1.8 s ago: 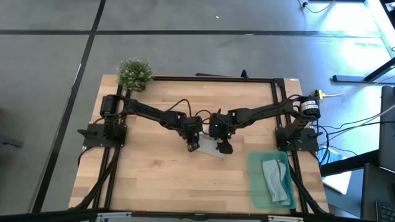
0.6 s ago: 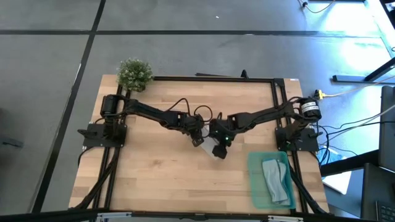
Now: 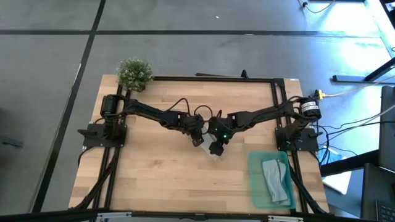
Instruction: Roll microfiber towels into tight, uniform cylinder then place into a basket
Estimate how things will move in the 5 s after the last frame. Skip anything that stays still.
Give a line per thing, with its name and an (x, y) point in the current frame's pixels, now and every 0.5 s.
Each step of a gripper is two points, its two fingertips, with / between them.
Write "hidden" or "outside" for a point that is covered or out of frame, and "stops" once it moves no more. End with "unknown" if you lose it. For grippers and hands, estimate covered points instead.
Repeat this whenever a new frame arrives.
light gray microfiber towel: (208, 141) (208, 141) (208, 140) (208, 139) (209, 138) (209, 136) (209, 135) (209, 135) (209, 135) (212, 134) (219, 131)
robot's left gripper: (199, 130)/(201, 133) (199, 130)/(201, 133) (200, 130)/(201, 133) (200, 130)/(202, 133) (200, 130)/(202, 133) (200, 130)/(202, 133) (200, 130)/(202, 133) (200, 130)/(202, 133) (200, 131)/(202, 134) (200, 126)/(201, 128) (189, 117)/(190, 120)
robot's right gripper: (211, 154)/(216, 144) (209, 150)/(215, 140) (207, 153)/(213, 142) (206, 153)/(211, 141) (206, 153)/(211, 140) (211, 150)/(215, 135) (212, 150)/(213, 137) (212, 146)/(213, 141) (212, 144)/(213, 143) (212, 144)/(212, 142) (222, 136)/(222, 134)

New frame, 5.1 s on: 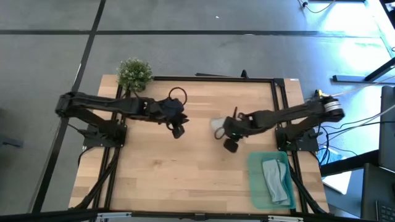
light gray microfiber towel: (221, 130) (248, 146) (260, 162) (261, 172) (261, 181) (261, 184) stops
robot's left gripper: (187, 117)/(189, 120) (186, 118)/(187, 121) (186, 115)/(187, 118) (186, 112)/(187, 115) (186, 112)/(187, 115) (186, 112)/(187, 115) (186, 112)/(187, 115) (186, 112)/(187, 116) (186, 111)/(187, 114) (176, 111)/(176, 112) (160, 110)/(160, 110)
robot's right gripper: (227, 135)/(227, 133) (249, 150)/(250, 148) (269, 169)/(270, 168) (264, 182)/(265, 181) (258, 193)/(259, 192) (257, 193)/(260, 190) (260, 198)/(267, 192) (273, 207)/(279, 200) (278, 185)/(278, 185) (250, 127)/(250, 127) (263, 105)/(263, 105)

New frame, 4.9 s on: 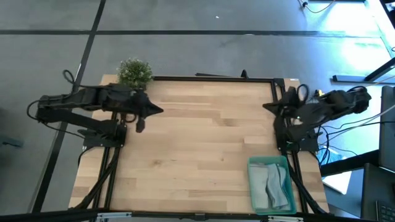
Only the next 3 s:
robot's left gripper: (164, 111)/(164, 111) (150, 112)/(150, 112) (144, 114)/(144, 114) (150, 118)/(150, 118) (157, 125)/(157, 125) stops
robot's right gripper: (262, 107)/(262, 107) (263, 113)/(263, 113) (262, 116)/(262, 116) (253, 124)/(253, 124) (249, 127)/(249, 127) (250, 120)/(250, 120) (250, 120)/(250, 120)

